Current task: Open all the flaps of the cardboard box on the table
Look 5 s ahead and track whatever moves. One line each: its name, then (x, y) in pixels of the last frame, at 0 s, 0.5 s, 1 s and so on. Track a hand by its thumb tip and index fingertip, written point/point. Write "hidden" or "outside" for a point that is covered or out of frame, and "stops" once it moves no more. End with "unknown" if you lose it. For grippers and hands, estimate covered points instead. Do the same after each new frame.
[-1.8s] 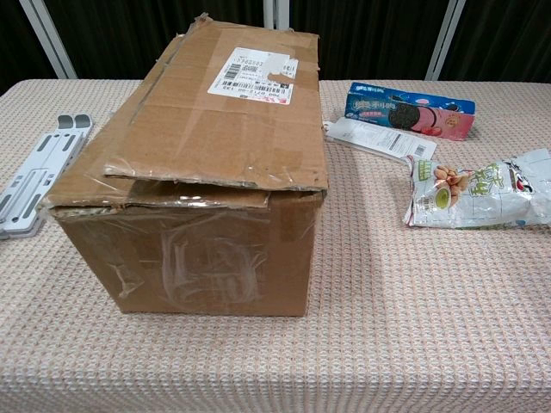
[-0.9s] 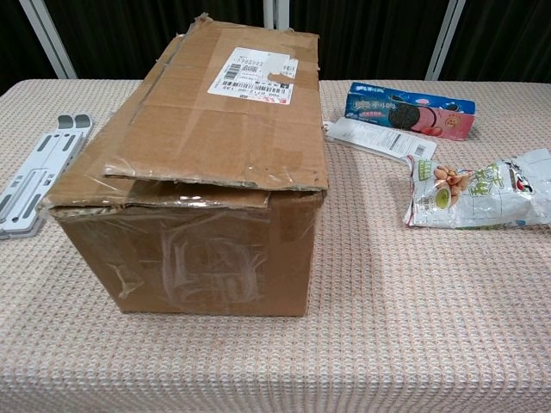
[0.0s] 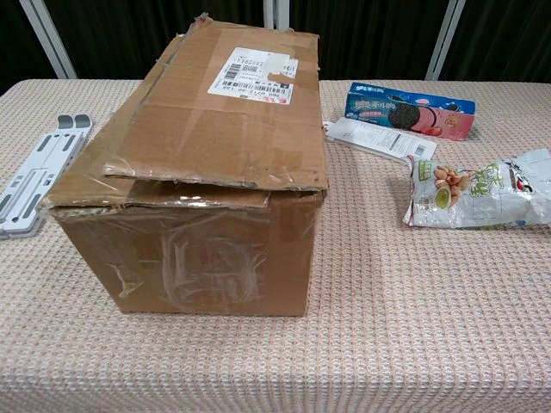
brown cardboard box: (201, 170) (201, 170) (201, 170) (204, 167) (207, 164) (212, 165) (216, 167) (212, 176) stops
right robot hand: outside (127, 36)/(125, 102) (130, 67)/(125, 127) outside outside outside outside outside outside outside outside

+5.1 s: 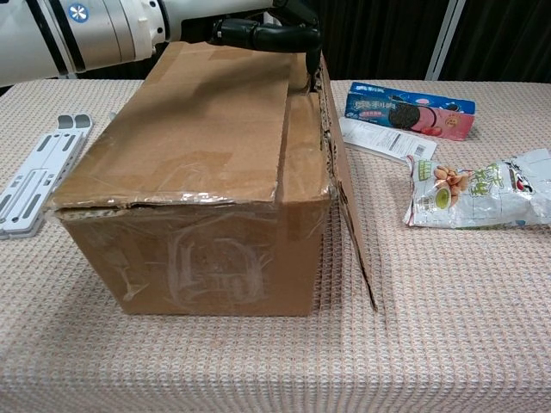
brown cardboard box: (212, 176) (208, 176) (201, 174) (201, 169) (187, 162) (189, 172) (197, 178) (199, 179) (200, 179) (198, 173) (194, 166)
left robot hand: (319, 40)/(312, 88) (301, 69)/(284, 89) (289, 27)/(272, 57) outside outside outside outside (208, 5)/(236, 82) (199, 1)/(237, 83) (208, 0)/(228, 37) outside

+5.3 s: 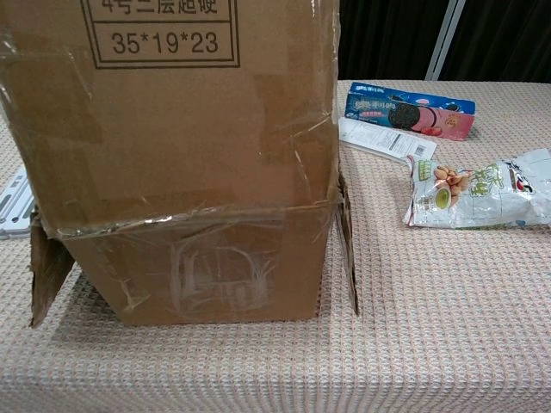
brown cardboard box: (191, 162) (193, 159) (199, 185) (204, 210) (204, 210) (204, 210) (204, 210) (205, 209) (207, 204) stops
right robot hand: outside outside outside outside outside (204, 92)/(188, 4) (200, 139)/(157, 24) (229, 112)/(184, 17) (220, 66)/(202, 0) outside outside

